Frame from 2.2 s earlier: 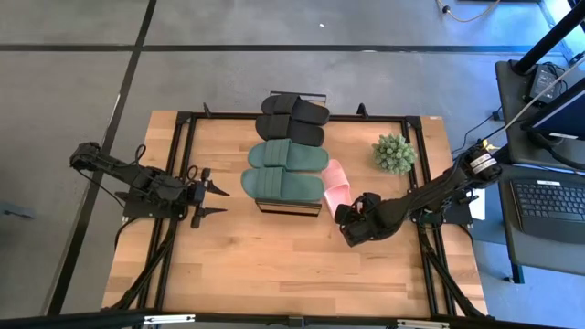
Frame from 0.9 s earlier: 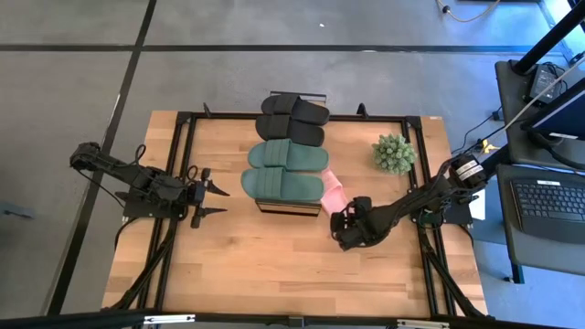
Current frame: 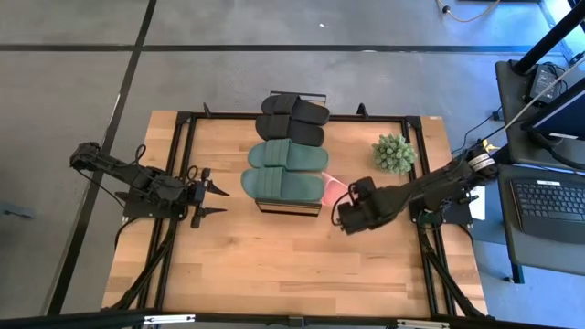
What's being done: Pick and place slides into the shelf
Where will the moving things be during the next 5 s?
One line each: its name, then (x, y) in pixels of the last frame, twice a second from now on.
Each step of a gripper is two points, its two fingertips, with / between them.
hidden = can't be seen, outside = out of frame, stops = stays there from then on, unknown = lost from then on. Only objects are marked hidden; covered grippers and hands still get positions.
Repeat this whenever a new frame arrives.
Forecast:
pink slide sandal: (330, 190) (318, 186) (313, 188) (309, 189) (301, 189) stops
robot's left gripper: (230, 196)/(227, 210) (230, 197)/(227, 210) (229, 198)/(227, 211) (229, 198)/(227, 211) (229, 198)/(227, 211) (229, 198)/(227, 211) (229, 190)/(229, 203) (226, 175)/(230, 186) (231, 168)/(237, 178) (238, 165)/(243, 175) (240, 155)/(244, 165)
robot's right gripper: (365, 203)/(366, 203) (354, 187)/(355, 186) (346, 190)/(347, 189) (335, 185)/(336, 184) (329, 183)/(329, 183) (326, 184)/(328, 182) (324, 185)/(328, 179) (327, 182)/(332, 176) (327, 183)/(331, 178) (328, 191)/(331, 185) (329, 193)/(332, 187)

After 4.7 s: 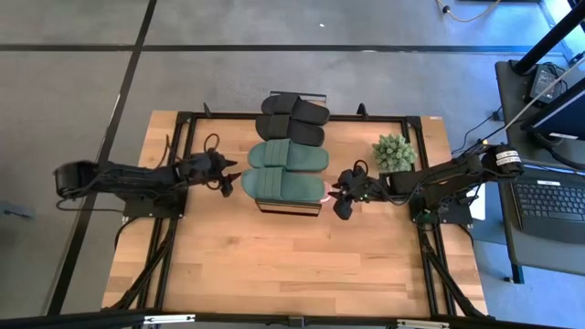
robot's left gripper: (238, 164)/(243, 174) (240, 156)/(244, 166) (240, 149)/(243, 159) (240, 147)/(244, 156) (249, 159)/(250, 168) (253, 157)/(256, 167) (256, 152)/(260, 161) (255, 149)/(259, 158) (251, 144)/(255, 153) stops

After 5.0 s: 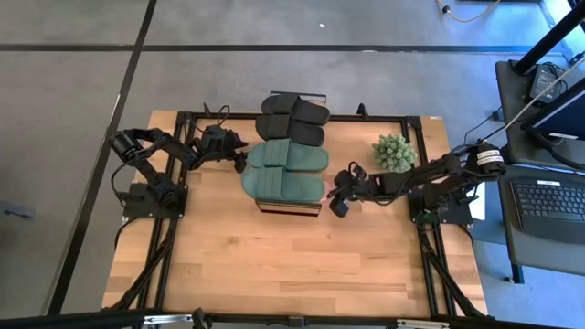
robot's left gripper: (248, 145)/(253, 153) (248, 145)/(253, 154) (247, 147)/(252, 155) (247, 147)/(252, 155) (247, 147)/(252, 155) (247, 147)/(252, 155) (247, 147)/(252, 156) (245, 147)/(250, 155) (240, 134)/(245, 143) (237, 137)/(240, 148) (228, 136)/(232, 147)
robot's right gripper: (332, 193)/(336, 187) (328, 189)/(332, 183) (327, 187)/(331, 181) (329, 185)/(333, 179) (330, 187)/(335, 181) (325, 188)/(330, 182) (324, 189)/(328, 183) (325, 181)/(330, 175) (338, 168)/(343, 161) (344, 166)/(348, 160) (352, 167)/(356, 160)

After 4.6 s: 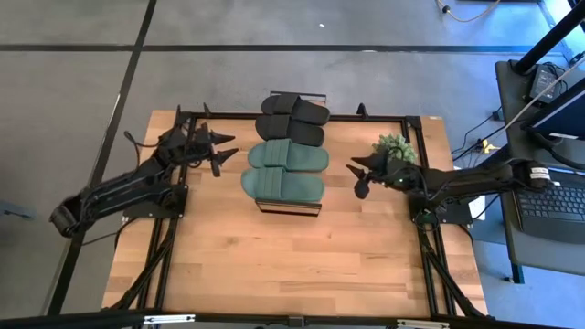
robot's left gripper: (235, 138)/(239, 149) (227, 136)/(231, 147) (219, 136)/(224, 146) stops
robot's right gripper: (346, 166)/(350, 160) (352, 169)/(355, 163) (356, 171)/(360, 164) (362, 169)/(365, 162) (366, 168)/(369, 161) (366, 169)/(369, 162) (363, 174)/(365, 167) (363, 174)/(365, 167) (363, 174)/(365, 167) (365, 174)/(367, 166) (368, 172)/(369, 164)

